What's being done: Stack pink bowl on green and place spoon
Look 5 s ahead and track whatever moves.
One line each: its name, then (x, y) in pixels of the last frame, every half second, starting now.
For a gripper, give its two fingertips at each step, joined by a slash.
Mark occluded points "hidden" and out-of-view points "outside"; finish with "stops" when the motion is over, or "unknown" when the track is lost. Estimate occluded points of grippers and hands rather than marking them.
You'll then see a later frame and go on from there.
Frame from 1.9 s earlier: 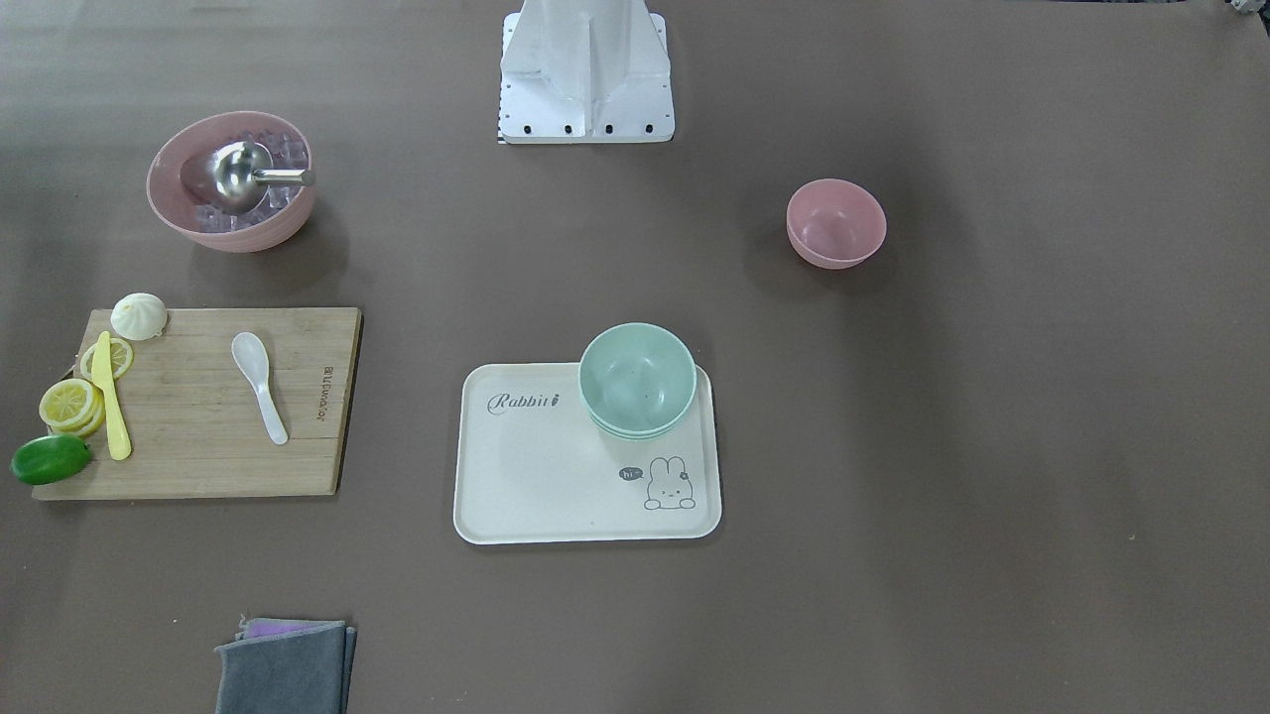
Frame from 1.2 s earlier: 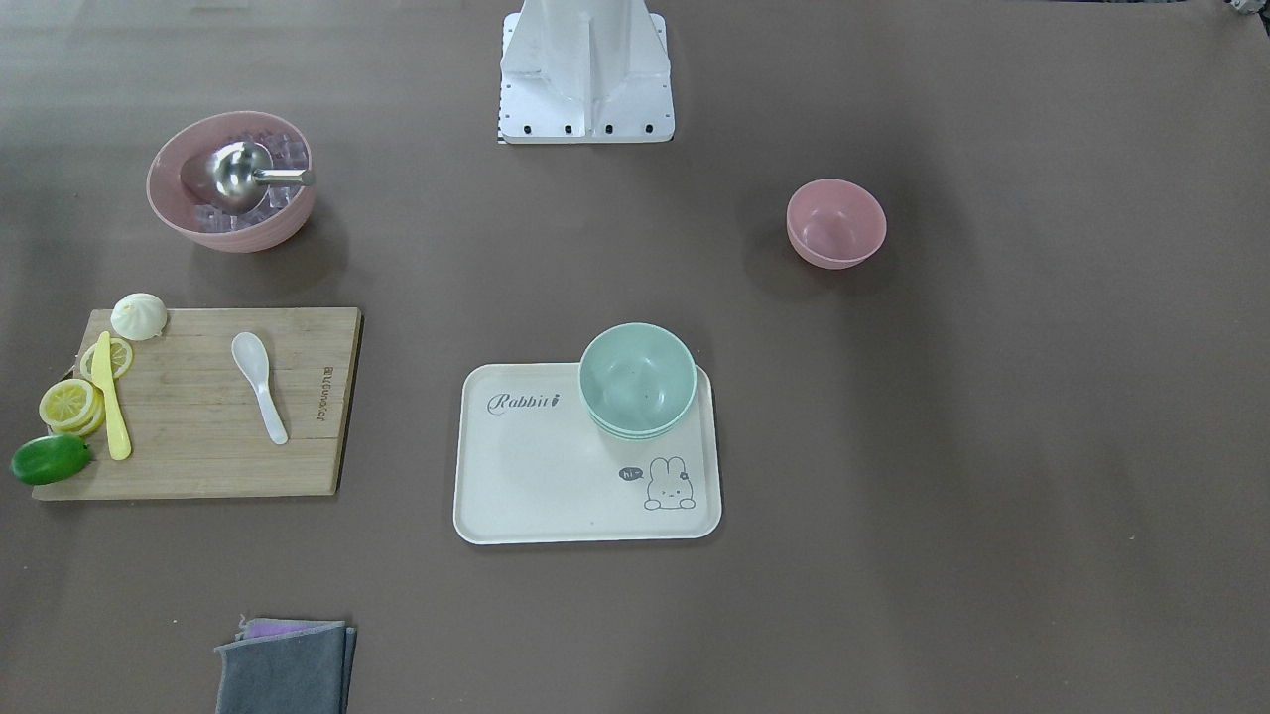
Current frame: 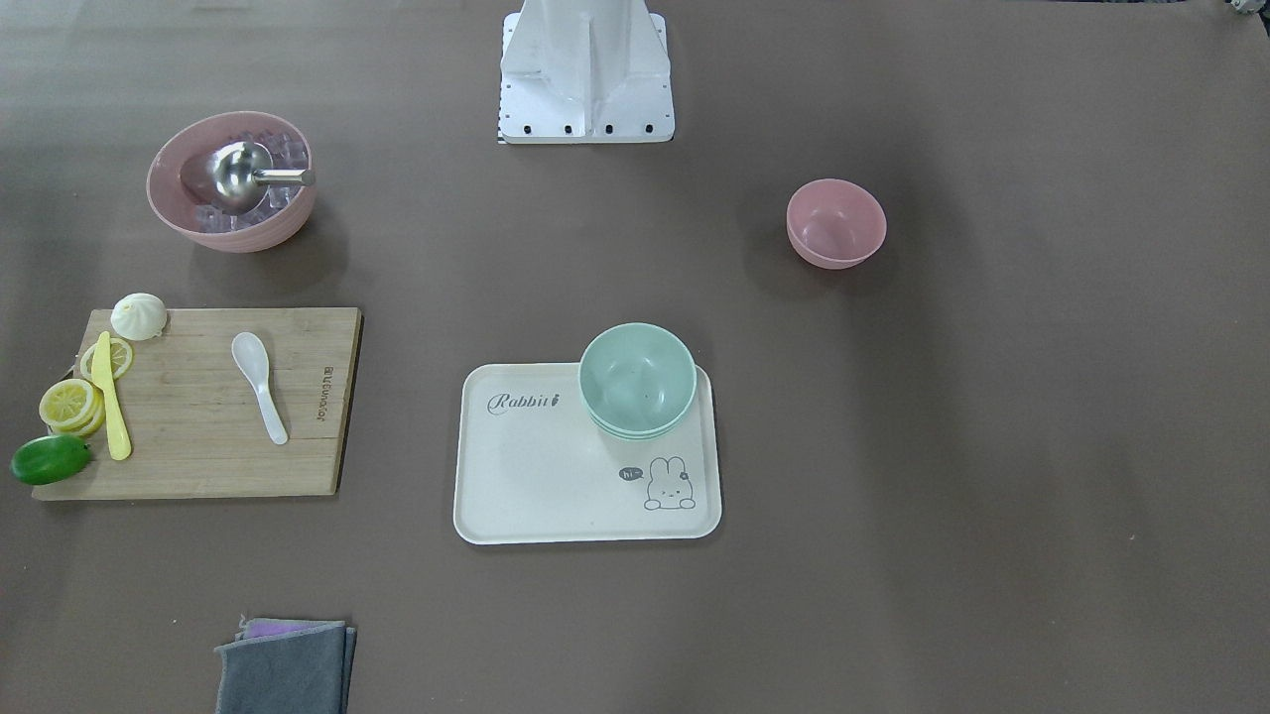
robot's left gripper: outside outside outside outside outside outside/(1246, 252) (1089, 271)/(1028, 273) (962, 260)/(907, 263) (908, 232)/(857, 232) (905, 220)/(863, 218) (900, 215)/(874, 212)

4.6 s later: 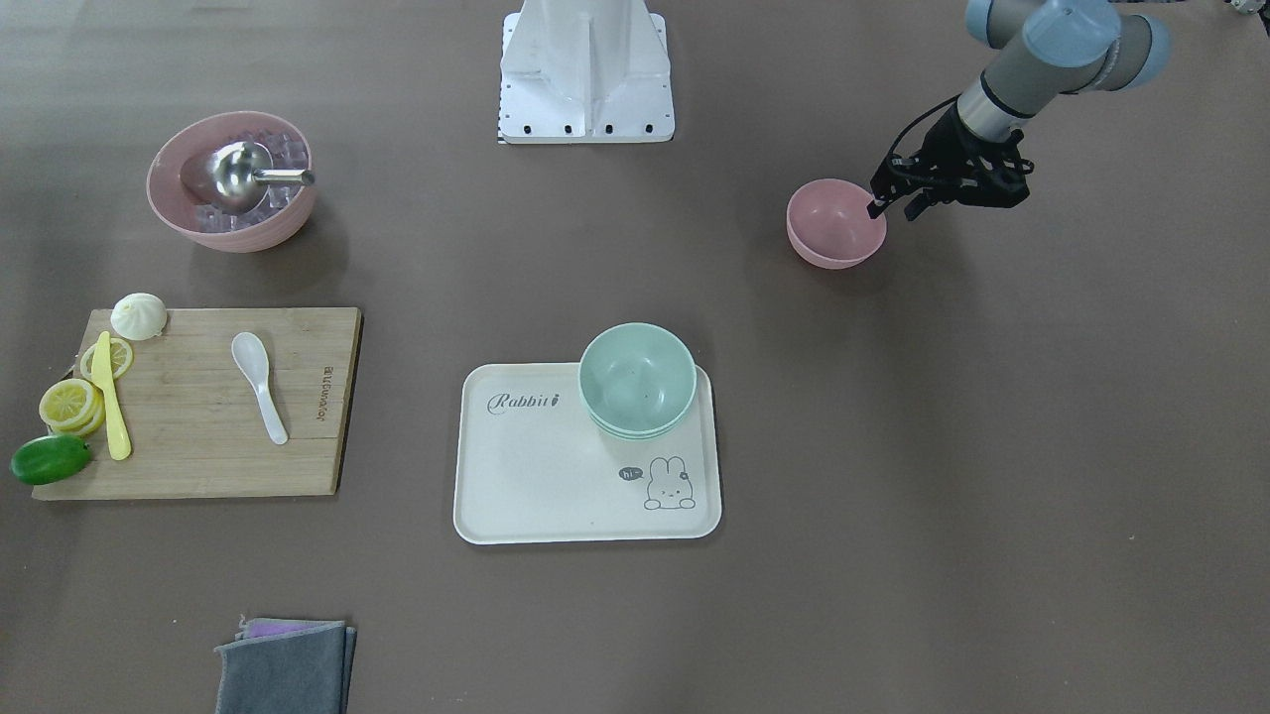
small pink bowl: (835, 224) (837, 224) (835, 219) (833, 215) (831, 220) (829, 224) (813, 239) (797, 254) (794, 260) (789, 259) (768, 268)
robot's left gripper: (907, 218)/(869, 215) (897, 216)/(871, 213) (887, 220)/(863, 217) (866, 213)/(865, 212) (886, 199)/(884, 199) (871, 224)/(869, 224) (849, 246)/(847, 246) (840, 254)/(838, 254) (837, 257)/(834, 257) (835, 258)/(832, 258) (821, 260)/(819, 260)
robot's right gripper: outside outside outside outside outside (155, 366)/(63, 380) (259, 393)/(178, 419) (304, 387)/(235, 413) (297, 392)/(243, 413) (279, 407)/(262, 413) (267, 417)/(254, 422)

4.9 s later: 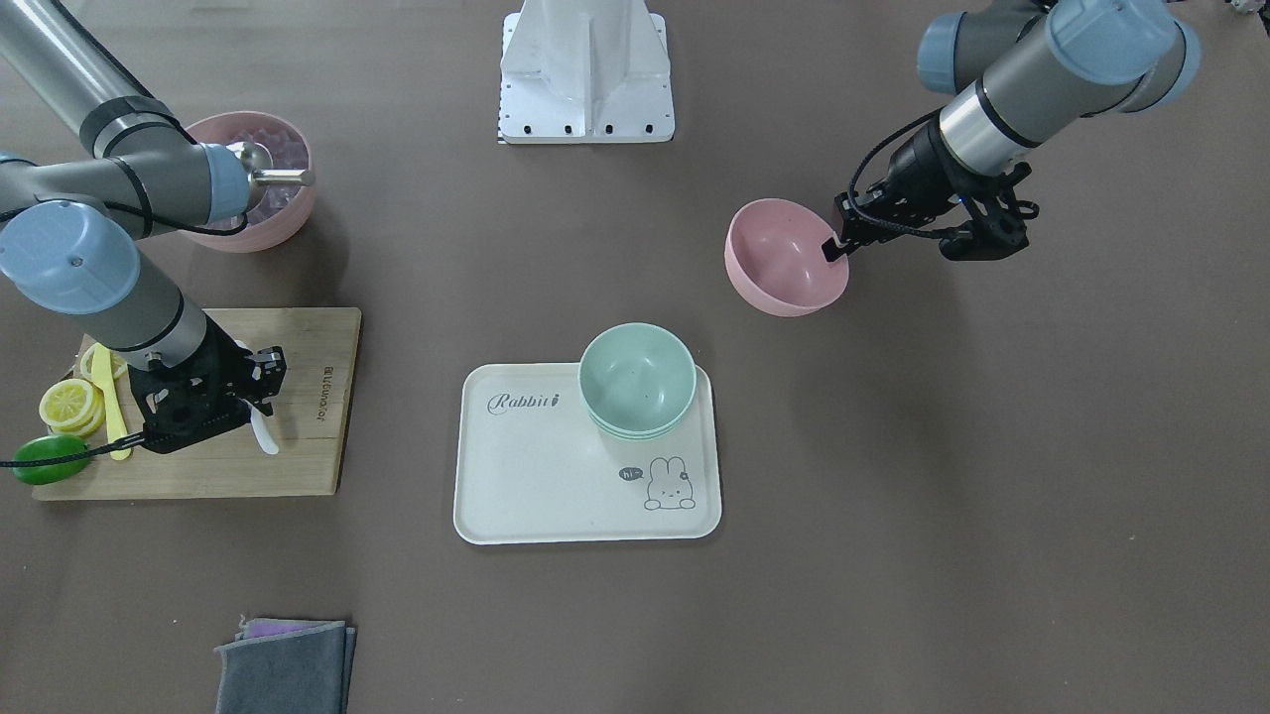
small pink bowl: (786, 258) (723, 296) (662, 332) (648, 339) (639, 347) (639, 357) (639, 366) stops
white spoon: (252, 395) (251, 389) (250, 383) (253, 383) (264, 381) (288, 375) (313, 369) (386, 364) (556, 363) (591, 382) (618, 402)
robot's left gripper: (830, 257)/(828, 257) (767, 291)/(764, 291) (712, 328)/(709, 328) (694, 333)/(692, 333) (689, 340)/(686, 340) (689, 350)/(685, 351) (730, 360)/(679, 366) (860, 360)/(801, 369) (994, 330)/(940, 330) (1017, 326)/(965, 325) (1019, 326)/(966, 326)
robot's right gripper: (273, 414)/(260, 419) (263, 413)/(249, 417) (272, 409)/(258, 413) (276, 408)/(262, 412) (277, 408)/(263, 412) (277, 407)/(263, 411) (302, 400)/(288, 404) (437, 372)/(423, 375) (573, 385)/(559, 387) (644, 401)/(630, 403) (659, 400)/(631, 404)

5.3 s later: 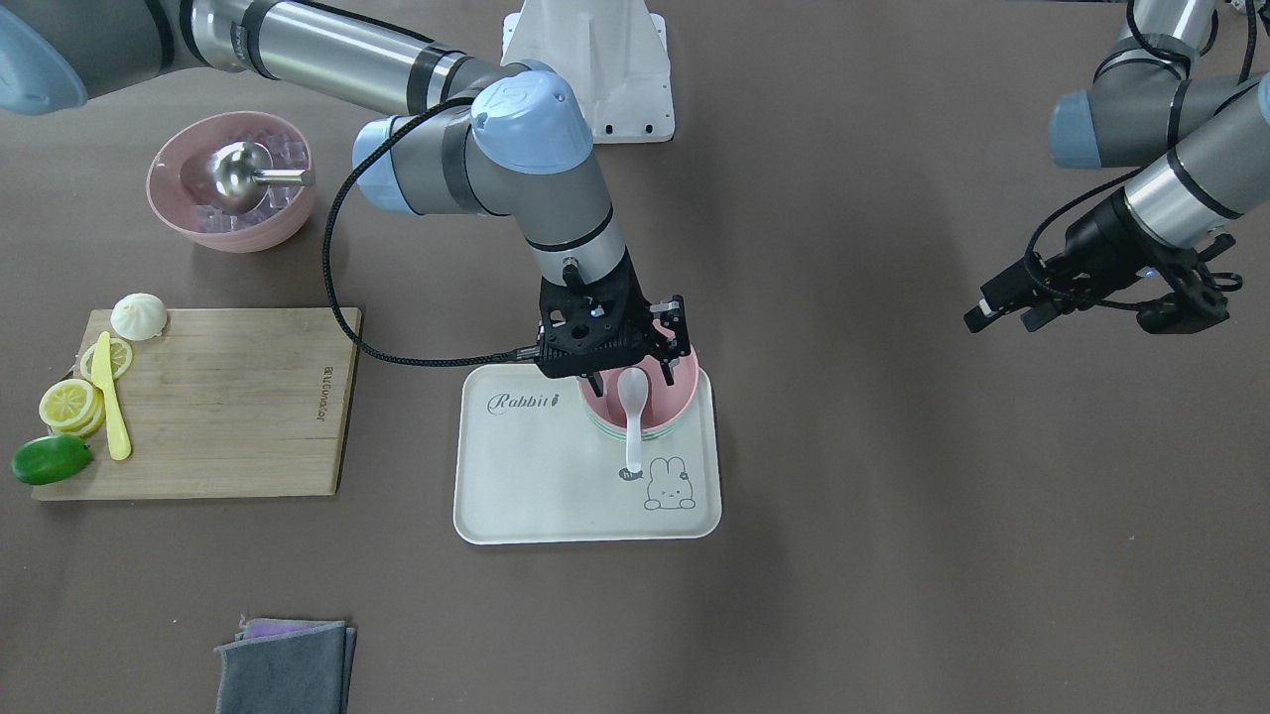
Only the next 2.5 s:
robot's left gripper: (1022, 327)/(970, 326) (1179, 362)/(1119, 363) outside outside outside outside
robot's right gripper: (672, 395)/(611, 404) (548, 396)/(465, 407) (195, 360)/(94, 375) outside outside outside

